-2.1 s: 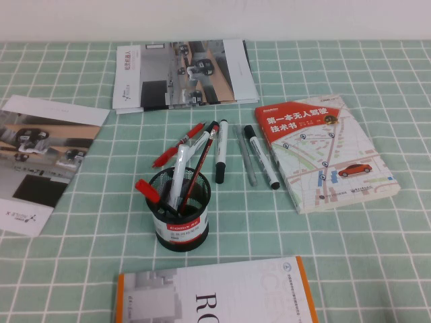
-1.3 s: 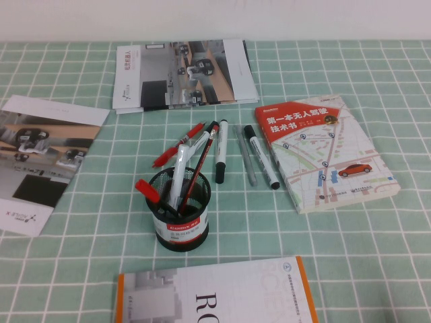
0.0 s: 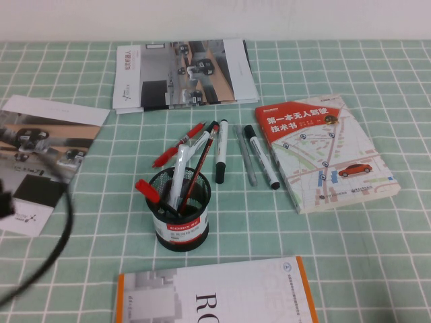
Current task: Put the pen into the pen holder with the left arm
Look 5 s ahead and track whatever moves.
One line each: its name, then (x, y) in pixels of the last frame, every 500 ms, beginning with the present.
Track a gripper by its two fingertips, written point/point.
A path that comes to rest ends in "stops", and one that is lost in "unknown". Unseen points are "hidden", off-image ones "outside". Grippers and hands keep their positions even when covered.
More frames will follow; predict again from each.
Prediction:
red gel pen: (178, 144) (178, 144) (178, 144) (178, 144) (176, 144) (174, 145) (167, 141) (145, 120) (123, 98) (151, 117) (178, 135)
robot's left gripper: outside (75, 127)/(75, 127) (145, 103)/(145, 103) (168, 135)/(169, 136) (168, 138)/(180, 145) (168, 146)/(175, 150) (161, 144)/(165, 147) (131, 64)/(137, 67) (111, 125)/(118, 128) (148, 152)/(155, 155) (178, 158)/(185, 161)

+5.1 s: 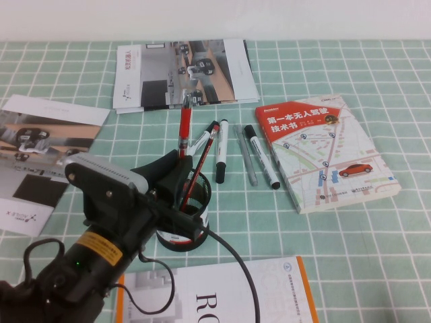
red gel pen: (184, 139) (188, 143) (195, 163) (197, 179) stops
robot's left gripper: (179, 158)/(186, 161) (184, 158)/(191, 160) (190, 173)/(196, 176) (172, 168)/(196, 177) (150, 183)/(151, 183) (129, 181)/(129, 181) (125, 191)/(125, 191) (12, 224)/(12, 224) outside outside outside

